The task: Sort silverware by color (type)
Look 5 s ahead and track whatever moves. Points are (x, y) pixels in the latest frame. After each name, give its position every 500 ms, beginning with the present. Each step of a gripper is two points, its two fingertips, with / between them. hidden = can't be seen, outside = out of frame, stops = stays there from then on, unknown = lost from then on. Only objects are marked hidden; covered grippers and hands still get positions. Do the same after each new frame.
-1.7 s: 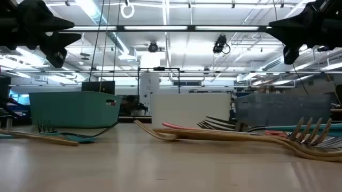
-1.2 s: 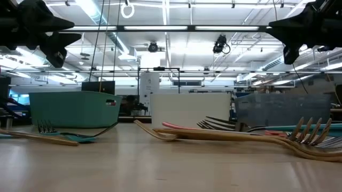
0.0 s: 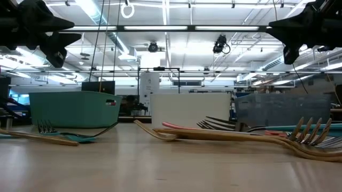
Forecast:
robot's left gripper: (80, 36)/(73, 26) (80, 36)/(73, 25) (80, 34)/(73, 24) (81, 8)/outside (81, 6)/outside (84, 13)/(82, 7) (88, 22)/(86, 16) (95, 31)/(93, 26) (92, 39)/(90, 35) (90, 41)/(89, 37) (90, 42)/(89, 38)
robot's right gripper: (268, 26)/(266, 31) (268, 26)/(266, 31) (268, 26)/(266, 31) (268, 21)/(266, 26) (265, 23)/(265, 28) (253, 31)/(253, 35) (227, 27)/(227, 31) (203, 21)/(204, 25) (191, 36)/(193, 40) (239, 85)/(240, 87) (306, 109)/(305, 109)

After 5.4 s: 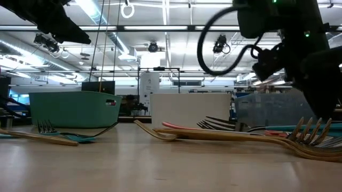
pink-handled fork: (305, 132) (305, 132) (305, 132) (305, 132) (305, 132) (305, 132) (305, 132) (312, 127) (314, 119) (296, 101) (278, 84)
translucent gray bin: (283, 111) (283, 111) (283, 111) (287, 111) (290, 111) stops
robot's right gripper: (328, 121)/(325, 120) (336, 123)/(335, 122) (329, 128)/(328, 127) (338, 133)/(335, 130) (337, 127)/(329, 123) (334, 131)/(326, 127) outside/(336, 139) (340, 136)/(339, 136) (333, 117)/(333, 117) (301, 86)/(301, 85) (281, 81)/(281, 81)

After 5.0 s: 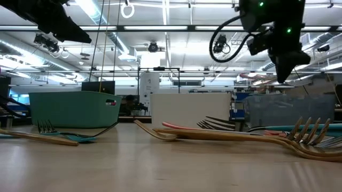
pink-handled fork: (278, 84) (280, 94) (282, 104) (283, 111) (283, 118) hidden hidden hidden hidden hidden hidden
translucent gray bin: (290, 111) (285, 111) stops
robot's right gripper: (281, 81)/(281, 81) (289, 99)/(289, 99) (287, 108)/(286, 108) (287, 107)/(287, 107) (291, 111)/(290, 111) (289, 97)/(286, 95) (268, 79)/(268, 80) (278, 93)/(276, 94) (314, 115)/(312, 116) (335, 139)/(332, 138) outside

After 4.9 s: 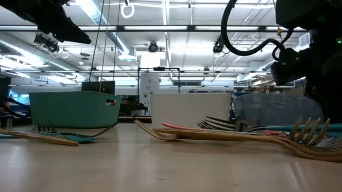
pink-handled fork: (316, 136) (331, 134) (338, 121) (321, 87) (287, 79) (283, 90) (284, 103) hidden hidden hidden hidden
robot's left gripper: (90, 42)/(89, 38) (90, 42)/(89, 38) (90, 42)/(89, 38) (90, 42)/(89, 38) (90, 42)/(89, 38) (90, 42)/(89, 38) (90, 42)/(88, 39) (90, 42)/(88, 39) (90, 42)/(88, 39) (87, 42)/(83, 38) (82, 46)/(77, 41)
robot's right gripper: outside outside outside (337, 80)/(337, 80) (288, 78)/(288, 78) (286, 92)/(286, 92) (284, 105)/(283, 105) (290, 116)/(289, 115) (290, 113)/(287, 111) (277, 100)/(275, 99) (266, 88)/(265, 87)

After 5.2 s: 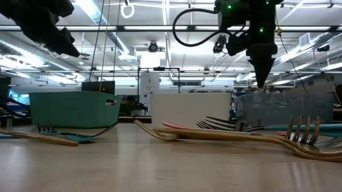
wood-handled fork: (31, 137) (31, 137) (31, 137) (31, 137) (31, 137) (31, 137) (31, 137) (31, 137) (30, 131) (28, 124) (41, 91)
robot's left gripper: (78, 56)/(73, 51) (61, 71)/(52, 65) (33, 86)/(19, 77) (19, 103)/(1, 96) (35, 106)/(16, 102) (43, 117)/(21, 118) (33, 141)/(6, 147) (30, 142)/(4, 148) (13, 147)/(12, 147) (13, 125)/(12, 125) (41, 91)/(40, 91)
robot's right gripper: (260, 86)/(260, 85) (235, 72)/(236, 72) (198, 43)/(200, 45) (180, 45)/(183, 48) (178, 30)/(182, 33) (179, 34)/(183, 37) (179, 34)/(183, 37) (179, 34)/(183, 38) (183, 43)/(186, 46) stops

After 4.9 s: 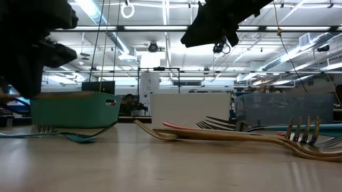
wood-handled fork: (37, 97) (55, 71) (67, 59) (75, 68) (77, 75) (76, 86) (73, 93) hidden hidden hidden hidden
robot's left gripper: (34, 98)/(33, 98) (59, 71)/(59, 71) (71, 58)/(70, 58) (79, 70)/(79, 70) (83, 74)/(83, 74) (82, 88)/(82, 88) (78, 99)/(78, 99) (80, 107)/(80, 107) (76, 118)/(76, 118) (77, 119)/(76, 120) (82, 114)/(79, 116)

